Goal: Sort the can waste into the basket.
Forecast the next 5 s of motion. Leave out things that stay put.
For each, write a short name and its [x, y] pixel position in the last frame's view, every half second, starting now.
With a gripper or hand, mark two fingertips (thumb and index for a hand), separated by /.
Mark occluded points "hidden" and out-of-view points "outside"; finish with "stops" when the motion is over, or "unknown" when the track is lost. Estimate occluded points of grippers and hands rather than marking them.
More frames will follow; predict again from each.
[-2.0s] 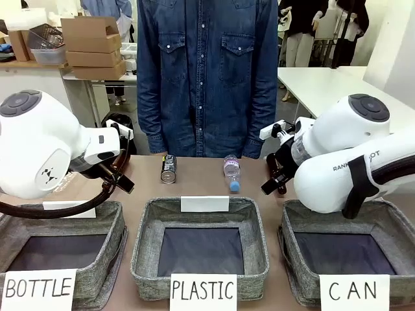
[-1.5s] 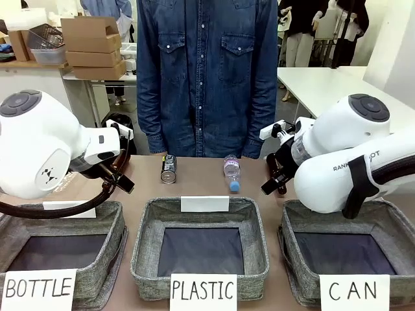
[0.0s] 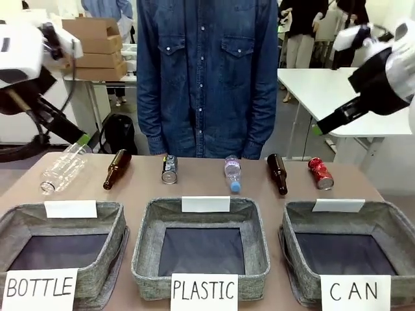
brown glass bottle: [117, 168] [117, 168] [117, 168] [117, 168] [117, 168] [119, 171] [163, 96] [204, 21] [170, 54] [85, 191] [69, 223]
hand on the left: outside outside outside outside [137, 143]/[123, 155] [131, 164]/[115, 171] [165, 97]/[164, 104] [197, 22]/[209, 29] [165, 49]/[169, 47] [101, 176]/[89, 187] [98, 179]/[76, 188]
robot's left gripper: [81, 139]/[54, 114] [89, 145]/[66, 127] [70, 114]/[70, 126] [71, 96]/[78, 123] [68, 96]/[75, 124] [72, 97]/[77, 125] [143, 98]/[129, 122] [61, 79]/[67, 112] outside/[14, 136] outside outside
robot's right gripper: [345, 112]/[315, 127] [334, 123]/[309, 129] [339, 131]/[342, 106] [344, 134]/[352, 98] [350, 132]/[359, 94] stops

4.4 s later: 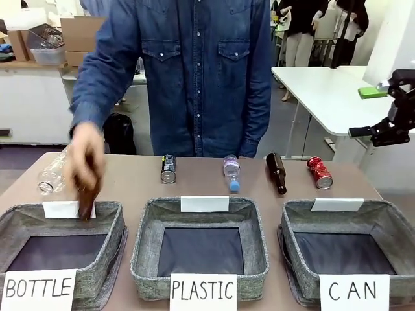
brown glass bottle: [88, 185] [72, 217] [56, 249] stops
small plastic bottle with blue cap: [232, 172] [232, 172] [232, 172] [232, 172] [232, 172] [232, 172] [232, 172] [232, 172] [225, 106] [216, 21] [211, 89]
hand on the left: [101, 175]/[91, 187] [99, 178]/[78, 188] [97, 181]/[65, 189] [146, 155]/[138, 163] outside outside outside outside outside outside [165, 160]/[160, 170]
hand on the right: outside outside [234, 165]/[238, 174] outside [228, 163]/[232, 173] [230, 161]/[234, 172] [226, 166]/[233, 173] [222, 170]/[233, 175] [225, 101]/[220, 108] [228, 14]/[202, 23] [220, 74]/[203, 102]
robot's left gripper: outside/[11, 132] outside outside [45, 99]/[38, 128] [153, 144]/[128, 153] [153, 149]/[128, 158] [168, 151]/[141, 159] [190, 158]/[166, 165] [175, 147]/[150, 155] [161, 158]/[134, 165] [144, 149]/[119, 158]

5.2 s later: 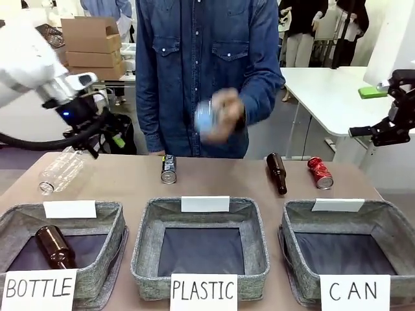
small plastic bottle with blue cap: [209, 116] [210, 252] stops
black can: [169, 169] [169, 169] [169, 169] [169, 169] [169, 169] [169, 169] [165, 166] [158, 160] [139, 154] [94, 161] [85, 167]
brown glass bottle: [277, 172] [277, 172] [277, 172] [277, 172] [277, 172] [277, 172] [277, 173] [277, 173] [266, 165] [207, 76] [199, 27]
hand on the left: [165, 160]/[160, 170] [159, 154]/[154, 163] outside outside outside outside outside outside outside [163, 143]/[160, 154] [177, 46]/[181, 67]
hand on the right: [217, 98]/[204, 134] [202, 235]/[200, 257] [216, 169]/[215, 181] [239, 162]/[243, 170] [235, 162]/[240, 171] [232, 162]/[236, 171] [239, 164]/[247, 172] [254, 168]/[267, 173] [255, 160]/[273, 166] [213, 66]/[197, 85] [204, 23]/[186, 33]
robot's left gripper: [123, 147]/[99, 157] [118, 156]/[98, 169] [146, 153]/[124, 162] [168, 155]/[143, 165] [184, 167]/[159, 172] [182, 171]/[161, 175] [171, 174]/[168, 175] [174, 172]/[164, 173] [150, 158]/[139, 158] [97, 173]/[90, 169] [91, 174]/[87, 170]

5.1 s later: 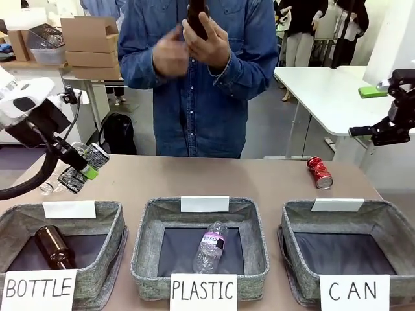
brown glass bottle: [56, 249] [56, 249] [56, 249] [56, 249] [60, 249] [67, 247] stops
black can: [84, 168] [25, 124] hidden hidden hidden [1, 91] [185, 165] [326, 200] [353, 209] [350, 206] [357, 208]
brown glass bottle: [198, 18] [193, 22] [132, 19] [42, 213] [31, 255] stops
hand on the left: [180, 27]/[185, 50] [195, 18]/[199, 27] [147, 8]/[128, 9] [54, 211]/[23, 227] [71, 216]/[51, 232] [150, 122]/[150, 135] outside outside outside outside [86, 165]/[54, 163]
hand on the right: [202, 14]/[184, 23] [216, 32]/[189, 57] [244, 165]/[248, 174] [238, 157]/[243, 165] [237, 158]/[241, 165] [233, 167]/[238, 176] [227, 163]/[231, 173] [228, 162]/[233, 172] outside outside outside
robot's left gripper: [94, 176]/[89, 171] [40, 133]/[38, 131] outside outside outside outside [172, 172]/[174, 159] [323, 213]/[322, 198] [361, 226]/[360, 211] [359, 221]/[356, 207] [365, 227]/[359, 199]
robot's right gripper: [350, 132]/[360, 94] [350, 132]/[360, 94] [350, 132]/[360, 94] [350, 132]/[360, 94] [350, 132]/[360, 94] [350, 132]/[359, 94] outside outside outside stops

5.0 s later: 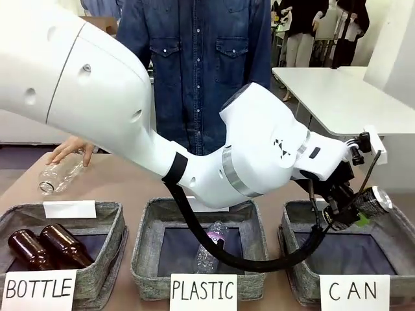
small plastic bottle with blue cap: [211, 249] [211, 249] [211, 249] [211, 249] [211, 249] [211, 249] [221, 249] [231, 248] [235, 248] stops
black can: [357, 208] [354, 246] [347, 251] stops
large clear plastic bottle: [64, 170] [169, 120] [201, 44] [200, 23] [198, 26] [178, 168] [184, 202] [191, 235] [193, 248] stops
hand on the left: [86, 165]/[54, 163] [159, 109]/[168, 122] [182, 48]/[195, 59] outside [180, 34]/[193, 41] [184, 142]/[160, 168] [189, 177]/[169, 200] [194, 212]/[178, 231] [185, 211]/[173, 227] [167, 186]/[158, 199] [148, 161]/[144, 170]
hand on the right: outside outside outside outside outside outside outside [244, 165]/[248, 174] [240, 165]/[244, 174] [233, 164]/[237, 174] [226, 163]/[230, 173]
robot's left gripper: [365, 227]/[359, 199] [366, 225]/[359, 196] [364, 218]/[355, 185] [327, 212]/[319, 175] [146, 144]/[138, 131] [26, 108]/[28, 131] [36, 110]/[37, 132] [32, 109]/[33, 131] stops
robot's right gripper: outside outside outside outside [384, 112]/[395, 70] [361, 105]/[370, 64] [362, 104]/[370, 63] [361, 104]/[370, 63] [361, 104]/[370, 63] [377, 128]/[352, 114] [400, 128]/[369, 121]

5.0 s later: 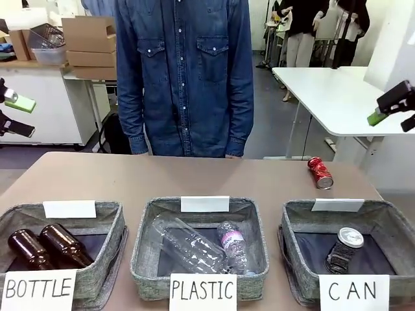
red can: [320, 173] [320, 173] [320, 173] [320, 173] [323, 171] [325, 169] [340, 163] [364, 153] [388, 143] [383, 173] [381, 187]
hand on the right: [226, 163]/[230, 173] [228, 165]/[232, 174] [235, 166]/[239, 175] outside outside outside outside outside outside outside outside
robot's right gripper: [400, 128]/[369, 121] [355, 144]/[329, 144] [334, 162]/[311, 163] [332, 175]/[308, 175] [321, 177]/[316, 177] [323, 176]/[314, 176] [320, 175]/[319, 175] [338, 157]/[337, 157] [370, 157]/[370, 157] [364, 193]/[365, 194] [360, 196]/[371, 210]

